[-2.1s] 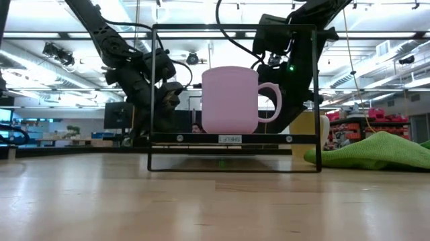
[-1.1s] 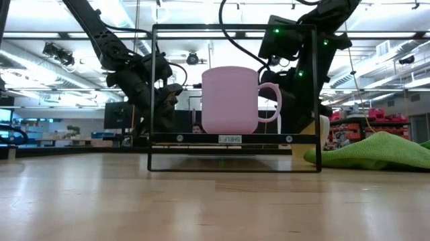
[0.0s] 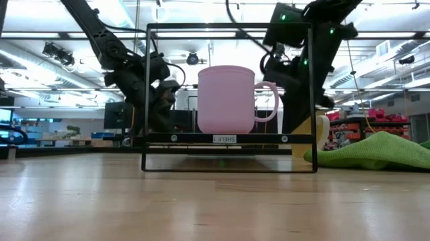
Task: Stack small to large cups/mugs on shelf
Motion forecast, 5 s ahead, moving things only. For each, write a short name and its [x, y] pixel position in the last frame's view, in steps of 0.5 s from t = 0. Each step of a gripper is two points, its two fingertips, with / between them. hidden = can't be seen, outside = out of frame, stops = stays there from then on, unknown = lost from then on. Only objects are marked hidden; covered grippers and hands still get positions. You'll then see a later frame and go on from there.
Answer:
robot's left gripper: [176, 135]/[177, 133] [135, 138]/[136, 138] [123, 152]/[123, 152] [146, 143]/[147, 143] [151, 138]/[152, 138] [145, 136]/[145, 136] [145, 136]/[145, 135] [149, 128]/[149, 127] [148, 124]/[148, 123] [146, 117]/[146, 115] [145, 111]/[146, 110]
robot's right gripper: [285, 133]/[285, 133] [292, 84]/[292, 84] [302, 78]/[302, 78] [296, 81]/[297, 82] [304, 75]/[304, 76] [307, 73]/[307, 73] [305, 68]/[305, 69] [301, 74]/[301, 74] [309, 72]/[310, 72] [315, 68]/[315, 68] [316, 66]/[316, 66]

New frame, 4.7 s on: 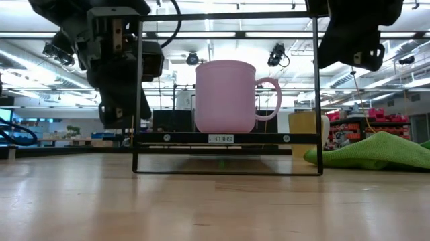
black metal shelf: [228, 94] [229, 94] [235, 94] [242, 94] [248, 94] [256, 94] [264, 94] [272, 94] stops
pink mug: [231, 97] [232, 97] [237, 97] [242, 97] [247, 97] [254, 97] [260, 97] [267, 97] stops
robot's left gripper: [144, 111]/[144, 111] [152, 119]/[152, 119] [159, 137]/[159, 137] [173, 146]/[173, 146] [190, 128]/[190, 128] [178, 140]/[179, 140] [195, 141]/[196, 140] [201, 138]/[202, 137] [176, 153]/[177, 153] [146, 158]/[146, 157] [143, 160]/[143, 159]
robot's right gripper: [319, 66]/[320, 67] [313, 78]/[313, 79] [306, 100]/[306, 100] [314, 108]/[314, 108] [310, 110]/[310, 110] [313, 112]/[313, 112] [318, 114]/[318, 114] [329, 115]/[329, 115] [331, 90]/[331, 91] [390, 47]/[390, 48] outside

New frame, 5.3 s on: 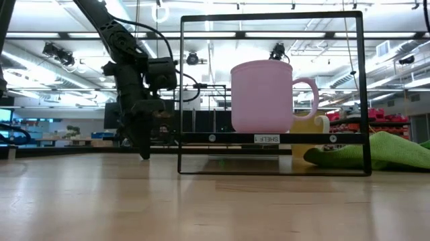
orange mug: hidden hidden hidden hidden hidden hidden hidden hidden hidden [384, 0] [327, 6]

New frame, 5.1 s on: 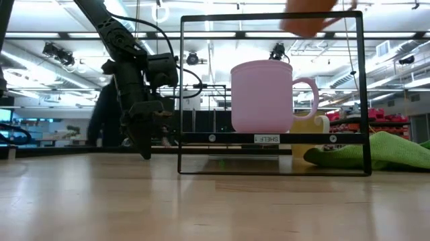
orange mug: [313, 8] [285, 42] [274, 70] [270, 86] [267, 90] [264, 92] hidden hidden hidden hidden hidden
robot's right gripper: outside [280, 29]/[280, 29] [264, 64]/[264, 64] [254, 77]/[253, 77] [251, 85]/[251, 85] [249, 87]/[248, 88] [247, 92]/[247, 92] [246, 97]/[246, 97] [245, 99]/[244, 100] [242, 100]/[241, 101] [244, 90]/[243, 91]

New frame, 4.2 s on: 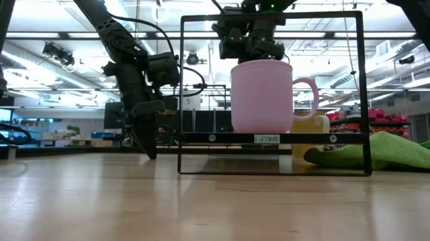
robot's right gripper: [245, 100]/[243, 101] [242, 97]/[241, 98] [250, 74]/[249, 76] [294, 38]/[294, 38] [294, 80]/[294, 80] [291, 97]/[291, 97] [316, 80]/[316, 80] [329, 77]/[329, 77] [322, 87]/[322, 87] [316, 88]/[316, 88] [304, 68]/[304, 69]

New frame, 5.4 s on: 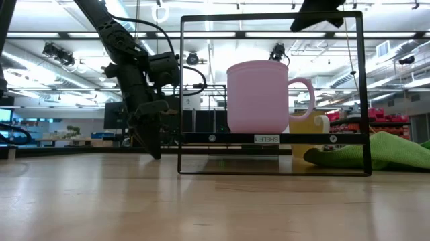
robot's left gripper: [158, 161]/[158, 161] [160, 160]/[160, 160] [171, 146]/[171, 145] [189, 125]/[189, 125] [174, 133]/[174, 133] stops
robot's right gripper: [292, 31]/[293, 32] [305, 35]/[307, 37] [308, 51]/[311, 52] [310, 73]/[312, 74] [302, 77]/[304, 77] [311, 95]/[313, 96] [314, 105]/[317, 105] [314, 115]/[317, 115] [312, 118]/[316, 118] [310, 121]/[313, 121] [309, 120]/[310, 121]

